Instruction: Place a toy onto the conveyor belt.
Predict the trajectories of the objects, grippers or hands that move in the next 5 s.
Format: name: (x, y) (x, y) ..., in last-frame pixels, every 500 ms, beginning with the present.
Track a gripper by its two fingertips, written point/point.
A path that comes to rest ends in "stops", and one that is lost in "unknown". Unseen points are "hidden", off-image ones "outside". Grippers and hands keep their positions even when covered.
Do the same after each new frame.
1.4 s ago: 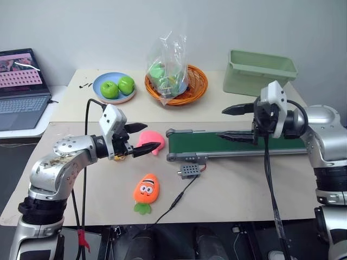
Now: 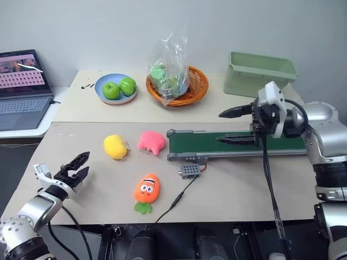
yellow plush toy: (116, 147) (116, 147) (116, 147) (113, 125) (152, 102) (186, 123) (194, 137) (212, 139) (241, 138) hidden hidden
left gripper: (90, 152)/(89, 166) (107, 145)/(107, 160) (114, 146)/(113, 156) (113, 127)/(112, 141) (144, 104)/(146, 112) (180, 121)/(178, 129) (190, 133)/(185, 141) (182, 131)/(176, 152) (159, 121)/(165, 142) (153, 116)/(164, 135) (152, 113)/(165, 131)
right gripper: (219, 116)/(216, 139) (223, 112)/(218, 135) (228, 110)/(223, 134) (229, 108)/(224, 131) (226, 106)/(221, 129) (231, 110)/(224, 132) (235, 111)/(227, 134) (236, 112)/(227, 134) (234, 111)/(226, 133) (229, 110)/(221, 132) (222, 109)/(216, 131)

